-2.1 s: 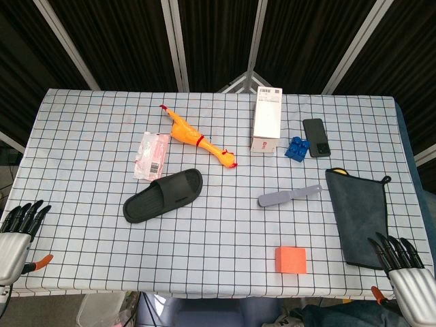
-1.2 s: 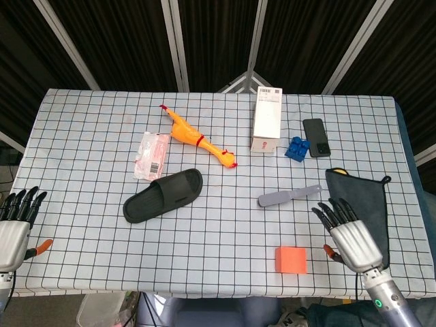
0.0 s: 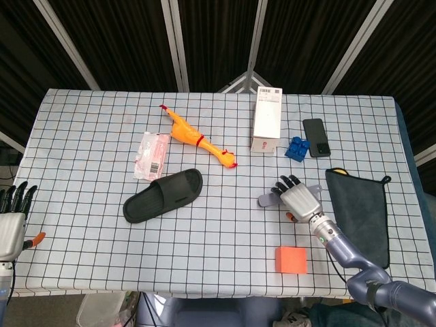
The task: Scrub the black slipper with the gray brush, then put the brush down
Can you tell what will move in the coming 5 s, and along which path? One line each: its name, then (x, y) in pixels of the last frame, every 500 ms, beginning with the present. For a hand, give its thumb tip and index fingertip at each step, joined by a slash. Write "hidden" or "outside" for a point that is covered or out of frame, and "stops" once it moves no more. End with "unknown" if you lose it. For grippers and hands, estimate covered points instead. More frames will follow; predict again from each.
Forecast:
gray brush: (287, 196) (287, 196) (287, 196) (287, 196) (287, 196) (288, 198) (288, 197) (283, 190) (275, 182) (268, 181) (267, 181)
left robot hand: (44, 233)/(37, 186) (43, 233)/(35, 185) (42, 233)/(34, 186) (41, 234)/(33, 186) (41, 234)/(32, 187) (42, 235)/(35, 187) (47, 233)/(43, 189) (77, 227)/(83, 193) (116, 222)/(132, 198) (130, 222)/(142, 202) (119, 226)/(129, 205)
right robot hand: (287, 213)/(271, 189) (280, 211)/(266, 191) (278, 210)/(264, 191) (276, 211)/(263, 192) (275, 212)/(263, 193) (275, 213)/(263, 194) (274, 212)/(263, 194) (269, 205)/(257, 187) (261, 198)/(249, 179) (254, 196)/(242, 178) (252, 196)/(240, 177)

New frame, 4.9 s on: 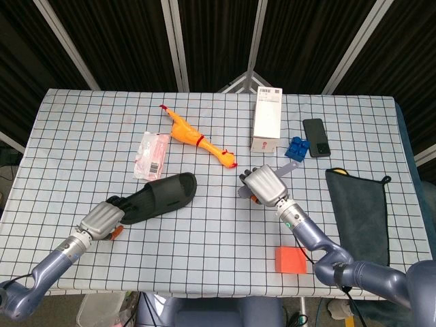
gray brush: (266, 181) (258, 183) (232, 190) (204, 200) (193, 197) (186, 196) (180, 199) (184, 201) (191, 202) (182, 206) (181, 206)
left robot hand: (123, 227)/(133, 206) (114, 222)/(123, 201) (117, 219)/(127, 199) (120, 218)/(131, 198) (121, 219)/(133, 200) (122, 224)/(135, 205) stops
right robot hand: (251, 196)/(240, 178) (243, 198)/(232, 179) (218, 205)/(208, 185) (189, 215)/(179, 194) (177, 211)/(169, 189) (169, 209)/(162, 187) (163, 211)/(157, 190) (166, 213)/(159, 191) (173, 213)/(165, 191) (163, 218)/(155, 196) (162, 217)/(154, 196)

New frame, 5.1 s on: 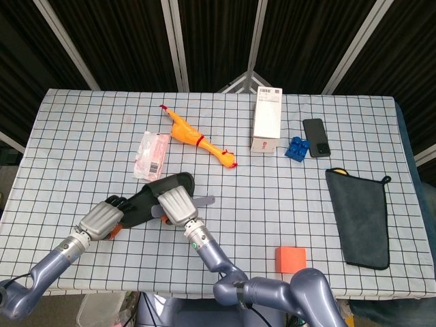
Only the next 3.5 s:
gray brush: (181, 206) (193, 200) (194, 194) (215, 192) (260, 188) (270, 188) stops
left robot hand: (121, 226)/(133, 207) (121, 226)/(132, 208) (122, 224)/(134, 204) (117, 219)/(134, 195) (97, 220)/(113, 193) (89, 222)/(102, 192) (90, 224)/(102, 193) (74, 232)/(74, 189)
right robot hand: (162, 217)/(154, 196) (174, 211)/(166, 189) (176, 205)/(167, 185) (194, 206)/(187, 189) (238, 203)/(230, 187) (251, 203)/(242, 188) (249, 203)/(233, 181) (274, 207)/(257, 174)

